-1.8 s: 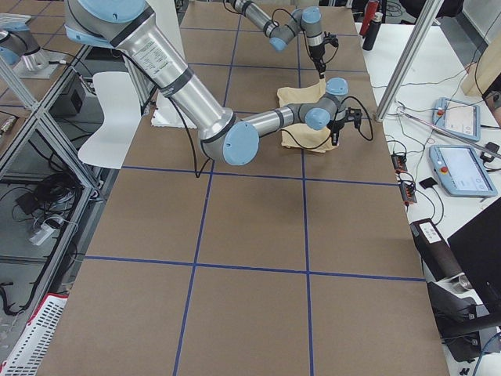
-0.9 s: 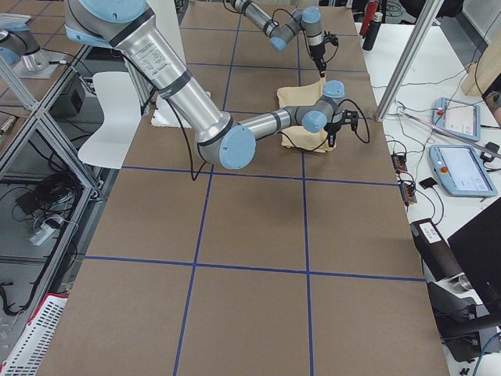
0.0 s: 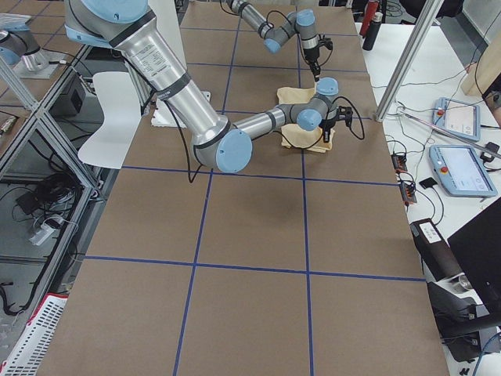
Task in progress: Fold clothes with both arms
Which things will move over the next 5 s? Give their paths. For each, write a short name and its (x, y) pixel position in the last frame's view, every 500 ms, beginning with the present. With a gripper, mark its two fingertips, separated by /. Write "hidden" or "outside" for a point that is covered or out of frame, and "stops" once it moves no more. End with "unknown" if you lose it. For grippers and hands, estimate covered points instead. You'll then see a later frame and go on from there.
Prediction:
pale yellow garment: (305, 117) (305, 118) (305, 118) (305, 118) (305, 119) (305, 119) (305, 119) (305, 119) (302, 121) (291, 128) (275, 136)
robot's left gripper: (317, 81)/(317, 81) (314, 83)/(314, 83) (313, 83)/(313, 84) (311, 79)/(314, 84) (305, 67)/(308, 74) (301, 60)/(304, 67) stops
robot's right gripper: (326, 141)/(326, 142) (322, 142)/(322, 142) (322, 143)/(322, 143) (322, 142)/(323, 149) (315, 133)/(317, 148) (299, 133)/(300, 149) (290, 135)/(290, 150) (287, 137)/(287, 147) (286, 144)/(286, 145) (273, 144)/(273, 145) (243, 142)/(243, 143)

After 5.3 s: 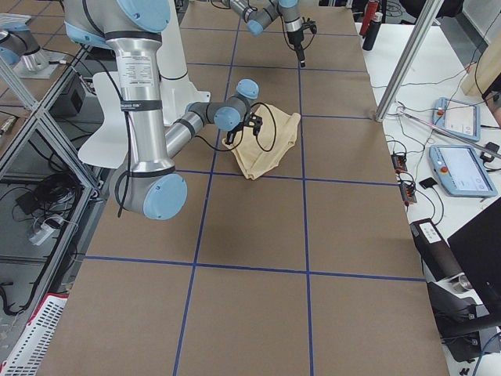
pale yellow garment: (262, 139) (247, 140) (240, 141) (233, 142) (233, 142) (233, 142) (233, 142) (233, 142) (233, 142) (233, 142) (237, 139)
robot's left gripper: (300, 60)/(303, 67) (301, 59)/(303, 67) (300, 60)/(302, 67) (279, 73)/(282, 78) (254, 90)/(257, 93) (253, 101)/(256, 104) (253, 103)/(256, 107) (254, 106)/(256, 110) (253, 108)/(256, 112) stops
robot's right gripper: (226, 142)/(226, 143) (204, 137)/(204, 138) (201, 131)/(199, 134) (232, 115)/(226, 128) (257, 105)/(251, 120) (264, 101)/(259, 116) (264, 100)/(259, 116) stops

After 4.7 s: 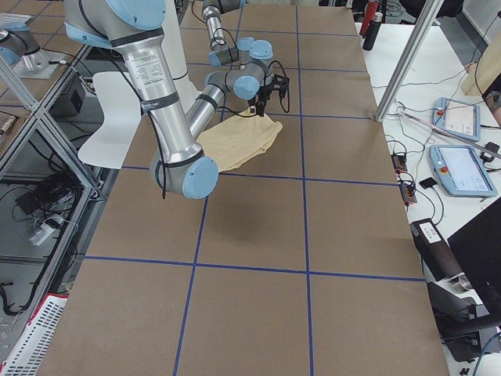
pale yellow garment: (233, 142) (240, 136) (251, 129) (268, 119) (277, 117) stops
robot's left gripper: (252, 112)/(252, 112) (256, 109)/(256, 109) (274, 100)/(274, 101) (296, 97)/(296, 97) (312, 100)/(312, 100) (317, 94)/(319, 96) (304, 79)/(308, 83) (278, 72)/(282, 74) (250, 89)/(254, 91) (241, 96)/(246, 99) (241, 99)/(246, 102)
robot's right gripper: (267, 100)/(262, 116) (269, 100)/(264, 116) (271, 102)/(266, 117) (272, 105)/(267, 121) (272, 107)/(267, 122) (272, 109)/(267, 124) stops

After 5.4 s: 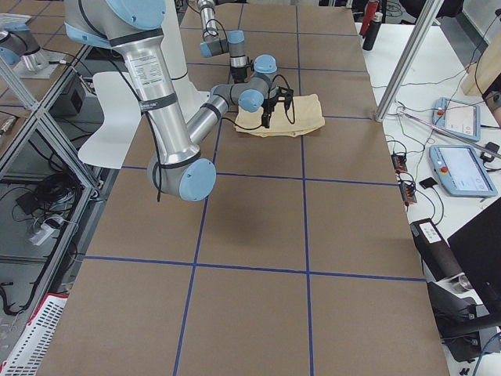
robot's left gripper: (241, 100)/(245, 104) (242, 104)/(243, 105) (243, 104)/(243, 104) (243, 103)/(243, 104) (243, 103)/(243, 104) (243, 103)/(243, 103) (243, 103)/(243, 103) (243, 103)/(243, 103) (243, 103)/(243, 103) (243, 102)/(243, 102) (233, 100)/(233, 100)
robot's right gripper: (272, 112)/(267, 127) (272, 112)/(267, 128) (267, 115)/(262, 130) (256, 119)/(249, 132) (250, 122)/(243, 135) (251, 122)/(243, 134) (252, 121)/(246, 131) (252, 122)/(247, 130) (250, 126)/(249, 128) (249, 124)/(249, 125) (240, 120)/(239, 122)

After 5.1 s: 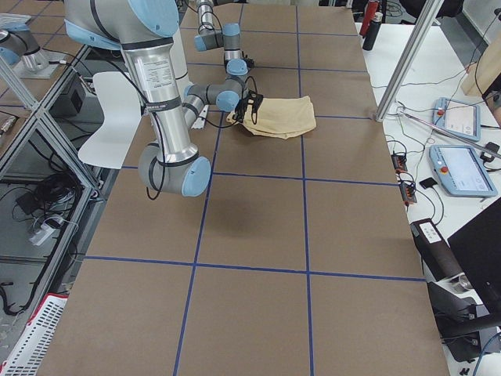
robot's left gripper: (228, 100)/(228, 100) (222, 97)/(222, 98) (241, 89)/(242, 90) (262, 86)/(263, 86) (276, 95)/(276, 95) (280, 95)/(280, 96) (280, 95)/(280, 95) (278, 80)/(282, 84) (277, 68)/(279, 73) stops
robot's right gripper: (236, 120)/(235, 122) (234, 117)/(233, 119) (257, 112)/(256, 114) (276, 108)/(276, 110) (283, 114)/(283, 115) (286, 115)/(285, 116) (289, 113)/(289, 117) (291, 99)/(287, 114) (266, 102)/(264, 115) (266, 108)/(266, 120) (278, 108)/(279, 119)

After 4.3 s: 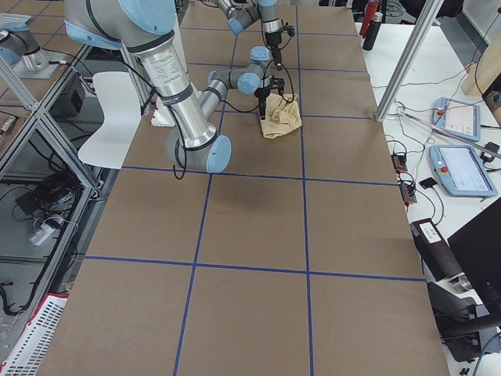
robot's left gripper: (277, 66)/(280, 71) (277, 66)/(280, 70) (277, 66)/(279, 70) (277, 65)/(279, 70) (278, 62)/(281, 66) (277, 56)/(279, 60) (276, 55)/(279, 60) (276, 55)/(279, 60) (277, 54)/(280, 59) (279, 48)/(282, 52) (275, 36)/(276, 41)
robot's right gripper: (263, 106)/(263, 118) (272, 109)/(273, 120) (288, 105)/(289, 117) (304, 101)/(306, 113) (302, 97)/(305, 110) (287, 96)/(291, 109) (284, 99)/(290, 110) (289, 100)/(296, 110) (296, 107)/(302, 117) (301, 102)/(307, 113) (305, 90)/(311, 102)

